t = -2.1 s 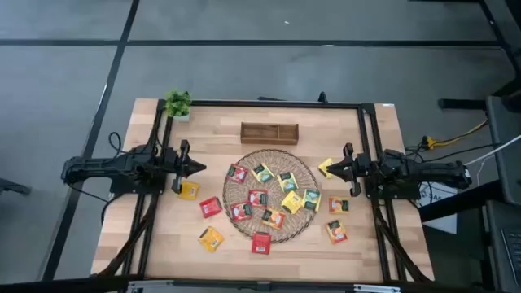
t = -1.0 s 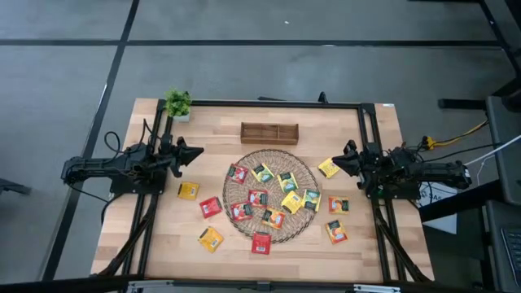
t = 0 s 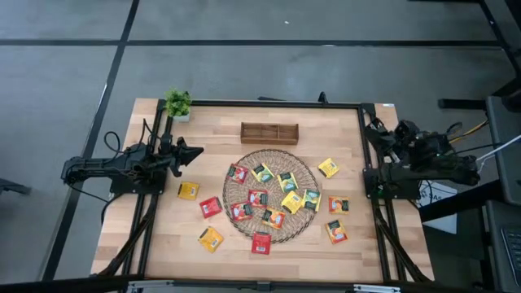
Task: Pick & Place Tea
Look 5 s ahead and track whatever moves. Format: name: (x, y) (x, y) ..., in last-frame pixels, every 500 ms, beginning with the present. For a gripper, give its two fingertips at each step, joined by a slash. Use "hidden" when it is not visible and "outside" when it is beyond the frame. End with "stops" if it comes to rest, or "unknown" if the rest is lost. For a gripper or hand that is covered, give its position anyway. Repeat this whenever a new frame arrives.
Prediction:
robot's right gripper: (363, 132)/(361, 130) (336, 130)/(335, 127) (324, 126)/(323, 119) (316, 136)/(316, 123) (310, 143)/(313, 133) (306, 153)/(311, 144) (309, 159)/(313, 149) (321, 171)/(326, 161) (329, 168)/(337, 162) stops

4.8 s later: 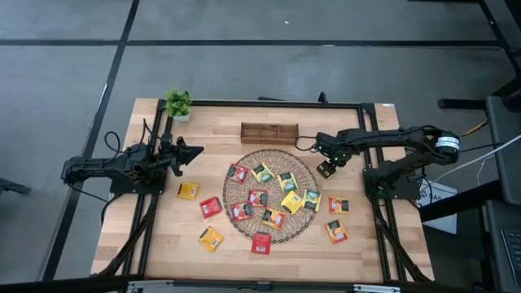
yellow tea packet: (328, 168) (328, 168) (328, 168) (329, 169) (330, 169) (332, 168) (328, 162) (315, 151) (303, 139) (292, 133) (281, 127)
robot's left gripper: (205, 149)/(205, 149) (205, 149)/(205, 149) (205, 149)/(205, 149) (205, 149)/(205, 149) (205, 149)/(205, 149) (205, 149)/(205, 149) (204, 149)/(204, 149) (197, 140)/(197, 140) (202, 132)/(202, 133) (231, 131)/(232, 133) (245, 118)/(248, 125)
robot's right gripper: (328, 170)/(336, 164) (329, 170)/(336, 163) (327, 168)/(335, 161) (329, 166)/(337, 158) (328, 165)/(335, 158) (332, 170)/(339, 163) (333, 165)/(333, 164) (307, 145)/(307, 145) (299, 136)/(299, 135) (291, 138)/(292, 138) (276, 119)/(276, 119)

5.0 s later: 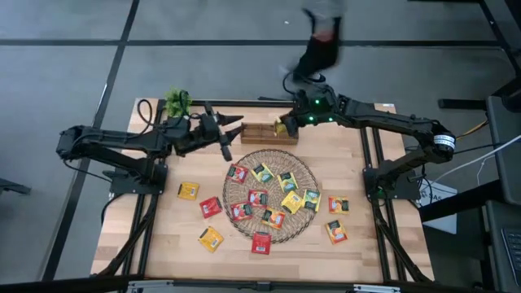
yellow tea packet: (281, 127) (275, 97) (273, 91) (270, 95) (268, 97) (268, 97) (268, 97) (266, 95) (262, 90) (257, 94) (251, 111)
robot's left gripper: (245, 118)/(248, 125) (251, 106)/(255, 114) (260, 101)/(265, 109) (260, 101)/(265, 108) (261, 99)/(266, 107) (261, 97)/(266, 105) (262, 95)/(267, 103) (268, 95)/(270, 99) (267, 96)/(267, 96) (251, 82)/(251, 82) (244, 103)/(244, 104)
robot's right gripper: (276, 119)/(276, 119) (276, 91)/(276, 90) (272, 87)/(273, 87) (269, 90)/(269, 90) (268, 92)/(268, 92) (268, 92)/(268, 92) (268, 92)/(268, 92) (268, 92)/(268, 92) (266, 95)/(267, 94) (262, 119)/(263, 112) (267, 122)/(266, 114)

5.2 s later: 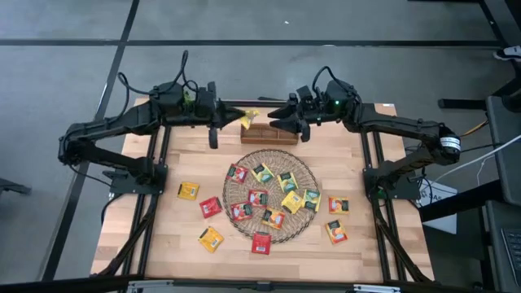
yellow tea packet: (249, 118) (252, 124) (255, 131) (258, 137) (258, 134) (259, 133) (259, 131) (259, 129) (259, 127) stops
robot's left gripper: (245, 114)/(245, 114) (247, 129)/(247, 129) (254, 132)/(254, 132) (257, 132)/(257, 132) (257, 129)/(257, 129) (258, 128)/(258, 128) (258, 126)/(258, 126) (258, 123)/(258, 123) (258, 121)/(258, 121) (258, 121)/(258, 121) (256, 128)/(256, 130)
robot's right gripper: (270, 124)/(268, 117) (272, 126)/(268, 119) (272, 130)/(268, 120) (267, 132)/(263, 123) (266, 132)/(263, 122) (265, 130)/(263, 121) (264, 128)/(262, 119) (263, 125)/(262, 115) (261, 125)/(260, 115) (260, 122)/(259, 117) (260, 118)/(260, 118)

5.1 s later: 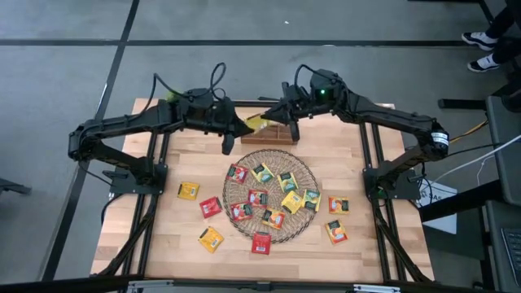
yellow tea packet: (258, 123) (259, 118) (265, 121) (272, 133) (278, 142) (280, 144) (282, 149) (283, 157) (280, 161) stops
robot's left gripper: (254, 130)/(254, 132) (253, 125)/(254, 127) (252, 108)/(253, 109) (250, 119)/(250, 121) (252, 133)/(252, 136) (257, 133)/(256, 139) (264, 137)/(261, 147) (266, 140)/(264, 149) (270, 154)/(266, 162) (273, 156)/(270, 163) (273, 164)/(272, 168)
robot's right gripper: (261, 116)/(261, 115) (263, 111)/(263, 111) (268, 114)/(268, 114) (271, 124)/(271, 124) (281, 135)/(281, 135) (281, 135)/(281, 135) (288, 143)/(287, 143) (281, 149)/(280, 149) (279, 153)/(279, 153) stops

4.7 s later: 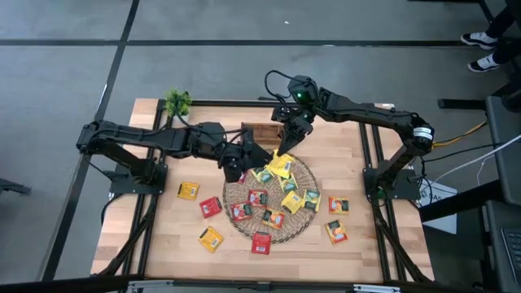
yellow tea packet: (280, 164) (280, 164) (281, 161) (277, 149) (268, 115) (262, 93) (261, 103) (260, 112) (261, 113) (265, 115) (267, 113)
robot's left gripper: (273, 160)/(270, 165) (276, 164)/(274, 168) (275, 162)/(275, 162) (274, 152)/(274, 152) (265, 111)/(265, 111) (259, 91)/(259, 92) (258, 102)/(258, 102) (253, 112)/(253, 112) (255, 114)/(255, 114) (259, 115)/(259, 115) (262, 115)/(262, 115)
robot's right gripper: (278, 155)/(278, 155) (278, 155)/(278, 155) (278, 154)/(278, 154) (286, 144)/(285, 145) (295, 135)/(293, 136) (295, 135)/(292, 136) (285, 130)/(283, 129) (271, 112)/(270, 109) (272, 112)/(272, 103) (272, 117)/(271, 108) (271, 118)/(271, 112)

